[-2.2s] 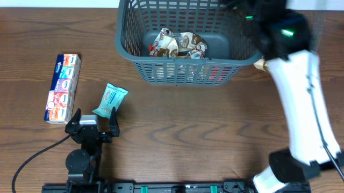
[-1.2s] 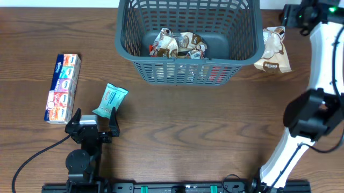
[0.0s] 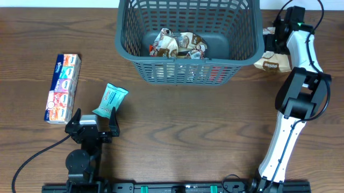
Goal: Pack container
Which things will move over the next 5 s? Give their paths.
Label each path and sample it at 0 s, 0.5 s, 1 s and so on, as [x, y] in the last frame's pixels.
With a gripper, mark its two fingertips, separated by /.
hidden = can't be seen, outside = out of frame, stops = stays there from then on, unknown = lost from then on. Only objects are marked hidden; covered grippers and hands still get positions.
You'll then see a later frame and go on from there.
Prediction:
beige and brown snack bag: [274, 50] [274, 49] [275, 48] [275, 49] [290, 31] [301, 19] [254, 26] [207, 33] [195, 40] [198, 44] [198, 45]
robot's right gripper: [263, 48]/[280, 50] [267, 46]/[274, 47] [272, 46]/[272, 46] [272, 49]/[272, 49] [294, 24]/[294, 24] outside [218, 13]/[218, 13] [195, 26]/[195, 26] [188, 38]/[188, 38] [192, 38]/[198, 24] [192, 17]/[200, 3]

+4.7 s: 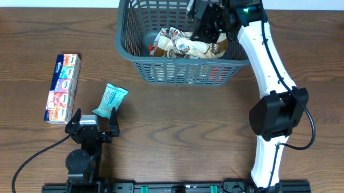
robot's left gripper: [84, 109]/[113, 110] [84, 109]/[113, 110] [84, 108]/[112, 109] [70, 95]/[103, 94] [80, 95]/[110, 95] [83, 94]/[111, 98] [84, 96]/[112, 100] [90, 97]/[115, 100] [94, 88]/[117, 96] [99, 95]/[120, 102] [101, 98]/[122, 103]
robot's right gripper: [193, 34]/[199, 22] outside outside [319, 19]/outside [297, 45]/[322, 54] [273, 59]/[297, 66] [270, 61]/[294, 67] stops

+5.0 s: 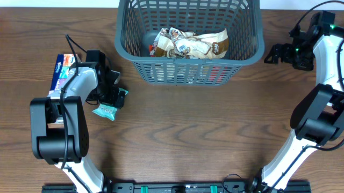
teal wipes packet: [111, 101] [109, 102] [105, 98] [91, 77] [95, 25] [172, 16] [178, 40] [163, 53] stops
robot's left gripper: [101, 98]/[122, 103] [109, 100]/[114, 101] [108, 103]/[112, 104] [90, 72]/[96, 73] [84, 14]/[91, 16] [176, 14]/[180, 18] [175, 34]/[179, 42] [167, 25]/[178, 45] outside/[133, 8] outside/[37, 48] [31, 76]/[60, 71]

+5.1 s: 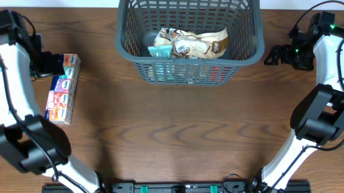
multicolour Kleenex tissue multipack: [63, 88] [63, 88] [63, 88] [63, 88] [63, 88] [63, 88] [63, 88] [63, 88] [61, 88] [60, 59] [60, 22]
robot's left gripper: [34, 77]/[63, 72] [43, 80]/[69, 75] [44, 78]/[70, 72] [60, 72]/[82, 72] [53, 79]/[75, 81] [56, 86]/[78, 87] [57, 86]/[78, 87] [55, 87]/[77, 89] [61, 88]/[73, 89] [62, 74]/[71, 74] [45, 8]/[59, 10]

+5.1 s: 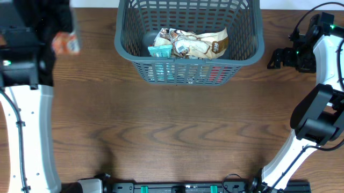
multicolour Kleenex tissue multipack: [60, 15] hidden hidden [189, 23] [191, 24] stops
robot's left gripper: outside outside outside [184, 20]/[186, 30] [184, 14]/[189, 41] [182, 8]/[189, 35] outside [12, 12]/[51, 13] [26, 51]/[57, 42] [64, 94]/[93, 88] [74, 104]/[103, 102]
robot's right gripper: [273, 66]/[298, 70] [273, 67]/[298, 71] [272, 67]/[297, 70] [272, 66]/[297, 70] [272, 66]/[297, 70] [272, 66]/[297, 70] [273, 63]/[298, 67] [292, 38]/[321, 41] [292, 48]/[323, 53] [262, 100]/[294, 102] [246, 117]/[275, 119]

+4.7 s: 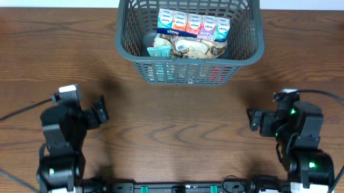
robot's right gripper: [252, 110]/[283, 112] [249, 114]/[279, 117] [250, 114]/[280, 117] [252, 114]/[283, 117] [253, 106]/[284, 109] [245, 105]/[274, 106] [240, 110]/[270, 107] stops

